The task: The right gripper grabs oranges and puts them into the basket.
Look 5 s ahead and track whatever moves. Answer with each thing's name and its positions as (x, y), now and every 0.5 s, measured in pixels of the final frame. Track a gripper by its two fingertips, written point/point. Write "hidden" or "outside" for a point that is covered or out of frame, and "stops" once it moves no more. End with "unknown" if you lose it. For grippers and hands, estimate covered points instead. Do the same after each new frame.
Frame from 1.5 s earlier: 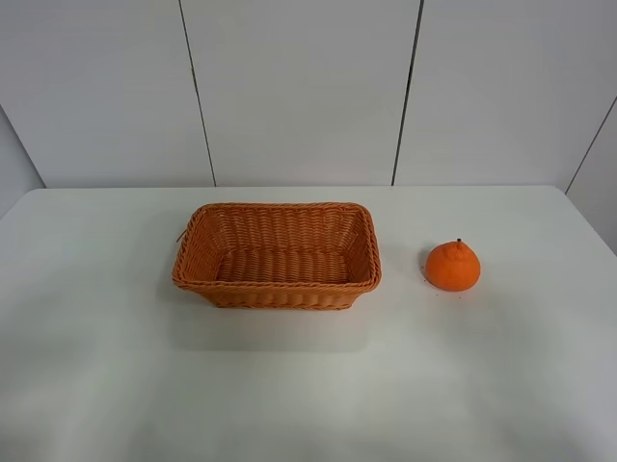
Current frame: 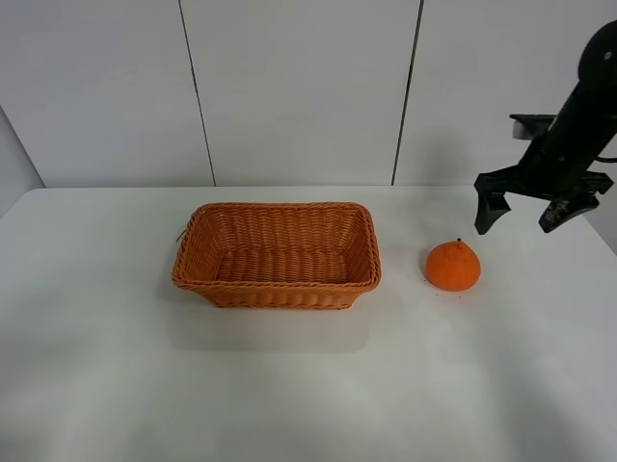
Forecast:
orange with stem: (452, 266) (452, 266) (452, 266) (457, 250) (459, 177) (363, 188) (295, 210) (290, 244) (294, 253) stops
right gripper: (480, 233)/(545, 231) (447, 248)/(505, 244) (431, 269)/(480, 263) (450, 250)/(478, 240) (450, 178)/(478, 166) (355, 190)/(377, 178) (286, 213)/(306, 200) (275, 236)/(305, 219) (271, 200)/(324, 175) (332, 158)/(386, 143) (447, 144)/(504, 140)

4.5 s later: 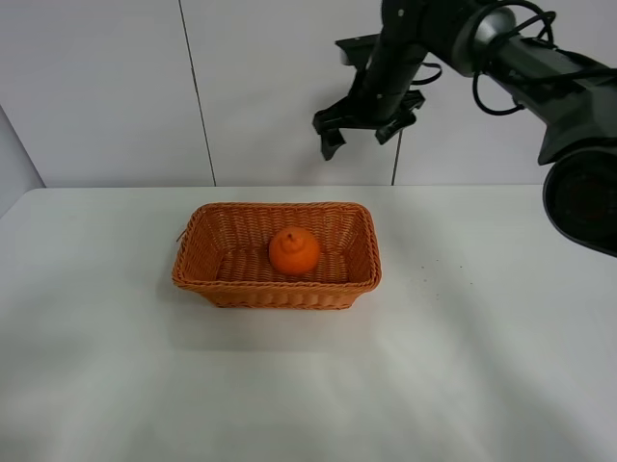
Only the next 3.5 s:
right gripper: (327, 159)/(381, 143) (446, 143)/(502, 139) (471, 166)/(530, 163) (498, 203)/(562, 201) (569, 335)/(615, 335) (600, 399)/(615, 399) outside outside

